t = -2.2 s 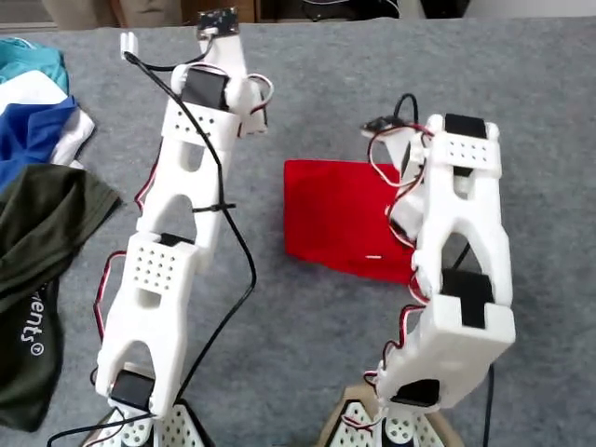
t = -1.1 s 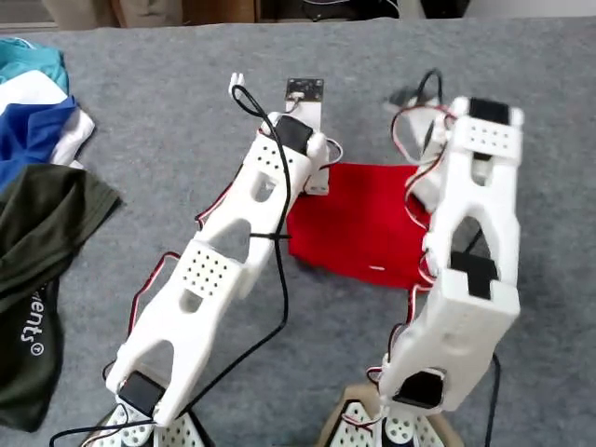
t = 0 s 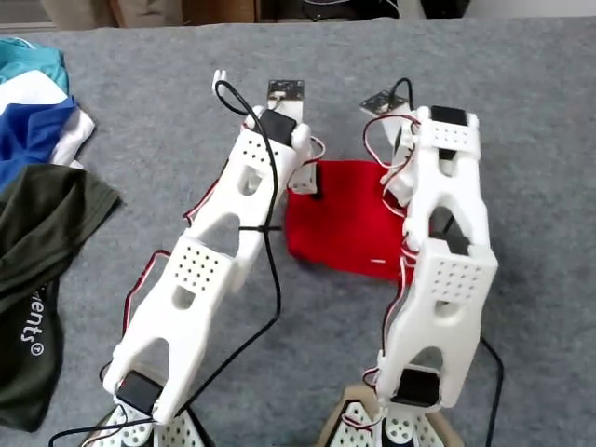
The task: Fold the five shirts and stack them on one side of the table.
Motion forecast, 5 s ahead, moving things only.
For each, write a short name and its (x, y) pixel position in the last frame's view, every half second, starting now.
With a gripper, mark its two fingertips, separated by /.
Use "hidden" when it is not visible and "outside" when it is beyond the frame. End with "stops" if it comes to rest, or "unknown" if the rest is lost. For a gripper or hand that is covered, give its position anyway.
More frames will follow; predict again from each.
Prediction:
red folded shirt: (360, 219) (359, 216) (366, 202) (372, 194) (368, 190) (367, 188) (367, 188) (367, 188) (365, 188) stops
left gripper: (288, 199)/(314, 201) (287, 207)/(310, 209) (303, 219)/(319, 222) (308, 229)/(325, 233) (302, 204)/(333, 204) (299, 201)/(329, 201) (289, 194)/(319, 194) (277, 187)/(308, 187) (272, 184)/(304, 184) stops
right gripper: (413, 205)/(398, 214) (411, 198)/(402, 204) (408, 171)/(400, 177) (402, 156)/(395, 160) (430, 142)/(410, 152) (473, 155)/(446, 161) (461, 198)/(431, 187) (446, 188)/(419, 165) (427, 188)/(403, 160) (417, 188)/(399, 168) (413, 184)/(405, 177)

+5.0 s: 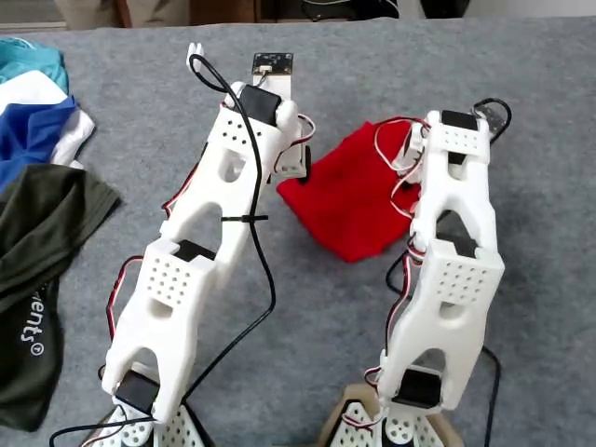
red folded shirt: (361, 189) (384, 196) (494, 237) (562, 340) (569, 376) (570, 384) stops
left gripper: (272, 184)/(304, 184) (268, 183)/(300, 183) (237, 165)/(273, 164) (188, 155)/(227, 151) (169, 158)/(207, 153) (165, 158)/(203, 154) (144, 159)/(182, 153) (58, 150)/(95, 135) outside outside outside
right gripper: (413, 184)/(405, 177) (440, 194)/(432, 186) (562, 233)/(556, 224) outside outside outside outside outside (478, 210)/(467, 210) (405, 210)/(394, 213) (354, 233)/(343, 237)

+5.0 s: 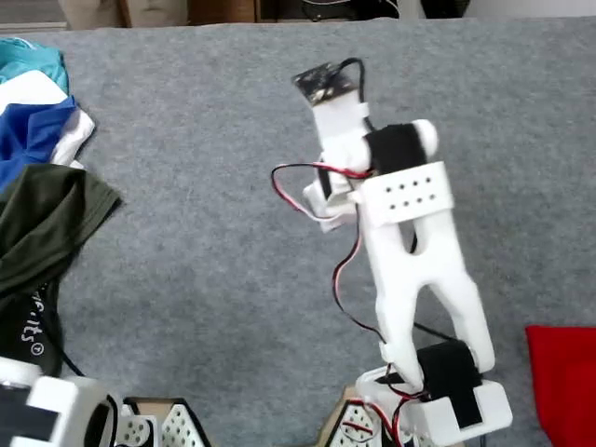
dark olive shirt: (39, 279) (38, 282) (41, 268) (117, 251) (214, 269) (259, 274) (257, 270) (257, 272) (253, 278) (247, 285) (241, 292)
left gripper: outside outside (2, 281)/(7, 279) (110, 249)/(119, 249) (208, 254)/(217, 256) (152, 223)/(206, 214) (50, 267)/(125, 242) (65, 269)/(135, 243) (53, 273)/(113, 243) (29, 282)/(78, 246) (5, 291)/(42, 249)
right gripper: (354, 233)/(343, 237) (347, 235)/(336, 239) (357, 228)/(346, 233) (441, 225)/(430, 228) (497, 228)/(485, 230) (456, 228)/(439, 232) (329, 228)/(304, 239) (262, 237)/(238, 250) (237, 240)/(218, 251) (218, 240)/(204, 249) (199, 240)/(191, 247)

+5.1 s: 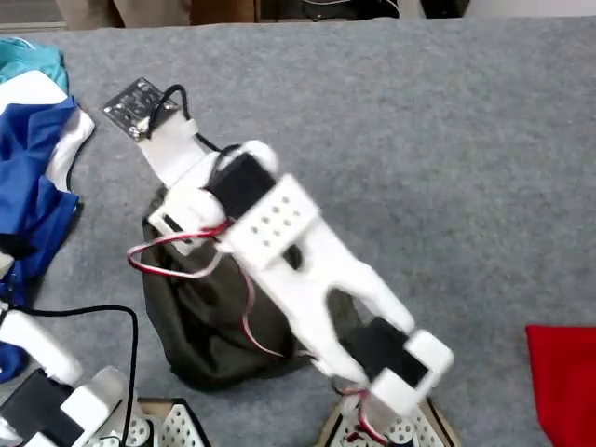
dark olive shirt: (240, 293) (235, 277) (230, 260) (239, 236) (300, 183) (312, 196) (311, 203) (308, 200) (312, 176) (346, 194) (346, 186)
left gripper: (0, 293)/(35, 250) (0, 299)/(25, 254) (0, 305)/(15, 259) (0, 309)/(11, 263) (0, 308)/(29, 263) (0, 307)/(33, 264) (0, 307)/(33, 264) (5, 303)/(45, 262) (43, 277)/(117, 250) (140, 228)/(221, 223) (163, 203)/(246, 195)
right gripper: (196, 240)/(188, 247) (199, 218)/(191, 224) (202, 196)/(194, 202) (221, 170)/(212, 174) (301, 125)/(291, 128) (350, 135)/(322, 143) (320, 138)/(291, 143) (297, 159)/(286, 161) (312, 107)/(302, 109) (361, 82)/(350, 84) (364, 76)/(352, 78)

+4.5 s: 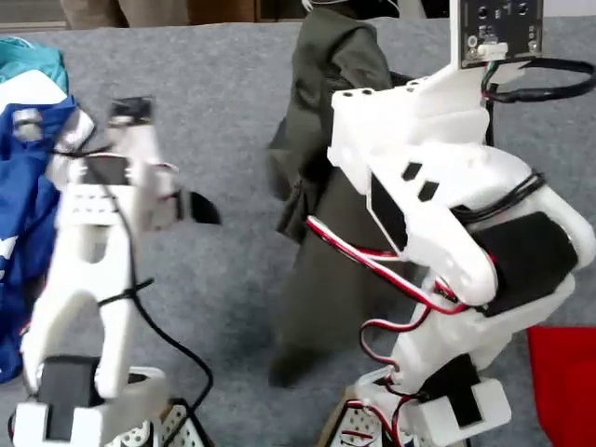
dark olive shirt: (346, 194) (346, 186) (346, 182) (346, 184) (345, 184) (329, 202) (302, 230) (276, 259) (293, 245) (299, 242) (300, 242)
left gripper: (140, 228)/(221, 223) (163, 203)/(246, 195) (195, 187)/(273, 172) (239, 185)/(304, 158) (247, 166)/(283, 147) (186, 154)/(204, 145) (95, 155)/(110, 147) (5, 156)/(17, 149) (24, 156)/(35, 149) (32, 163)/(43, 156) outside
right gripper: (361, 82)/(350, 84) (364, 76)/(352, 78) (364, 73)/(353, 75) (361, 73)/(350, 75) (359, 73)/(348, 75) (343, 98)/(332, 100) (316, 140)/(306, 143) (289, 182)/(279, 186) (368, 172)/(359, 178) (373, 170)/(357, 181) (323, 209)/(312, 227)

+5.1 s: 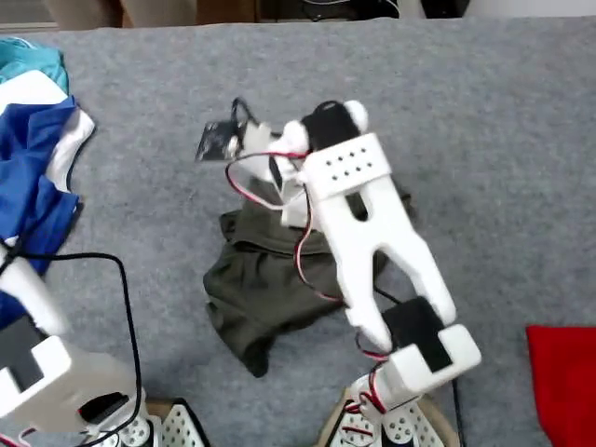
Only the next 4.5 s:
dark olive shirt: (300, 242) (300, 242) (300, 242) (300, 242) (300, 242) (300, 242) (299, 242) (298, 237) (299, 226) (297, 220)
right gripper: (311, 219)/(302, 238) (335, 258)/(331, 280) (330, 262)/(328, 287) (325, 260)/(323, 285) (328, 258)/(325, 277) (331, 258)/(328, 269) (331, 240)/(328, 249) (335, 197)/(332, 205) (340, 152)/(336, 161) (335, 132)/(331, 142)

